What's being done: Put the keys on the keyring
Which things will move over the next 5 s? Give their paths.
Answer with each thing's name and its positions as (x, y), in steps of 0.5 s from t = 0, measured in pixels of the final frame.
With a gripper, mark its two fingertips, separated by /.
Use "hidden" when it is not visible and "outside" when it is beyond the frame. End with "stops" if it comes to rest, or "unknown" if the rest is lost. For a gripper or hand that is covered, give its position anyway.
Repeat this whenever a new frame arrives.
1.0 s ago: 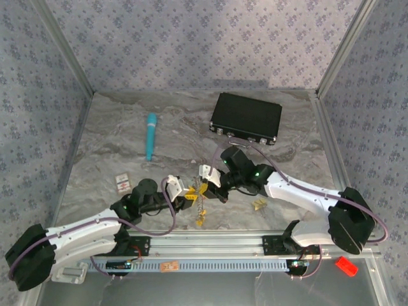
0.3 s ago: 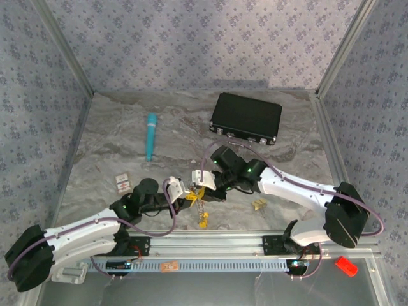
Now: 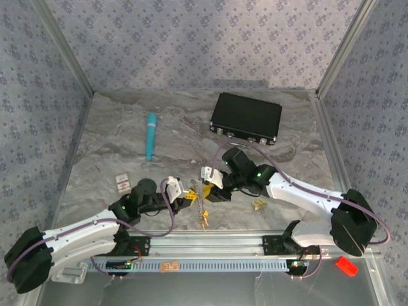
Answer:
robot's right gripper: (203, 196)/(204, 191) (201, 195)/(201, 195) (201, 198)/(201, 195) (200, 197)/(200, 196) (201, 197)/(201, 192) (200, 195)/(200, 192) (199, 196)/(199, 195) (201, 198)/(201, 193) (201, 197)/(201, 194) (199, 199)/(199, 199) (202, 201)/(203, 194)

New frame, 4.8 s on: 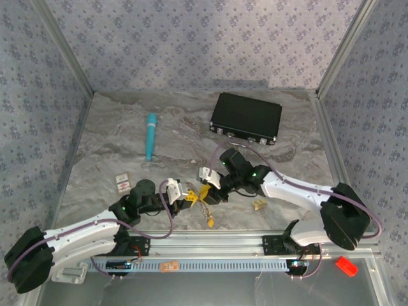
large metal keyring with tagged keys: (200, 201) (198, 202) (198, 202) (199, 201) (199, 195) (188, 186) (177, 180) (194, 184) (198, 184) stops
key with red tag: hidden hidden hidden (202, 192) hidden hidden hidden hidden hidden (222, 180) (222, 180)
robot's left gripper: (197, 197)/(197, 197) (197, 197)/(197, 197) (196, 194)/(196, 194) (195, 194)/(195, 194) (189, 181)/(198, 201) (148, 159)/(171, 172) (137, 154)/(162, 161) (139, 157)/(164, 162) (133, 151)/(158, 154) (114, 154)/(138, 152) (118, 152)/(140, 151)
robot's right gripper: (200, 199)/(201, 194) (200, 205)/(200, 197) (199, 199)/(199, 197) (203, 195)/(203, 195) (204, 188)/(204, 187) (186, 179)/(186, 178) (190, 174)/(190, 174) (224, 181)/(224, 179) (243, 170)/(246, 163) (270, 151)/(279, 149) (274, 149)/(282, 148)

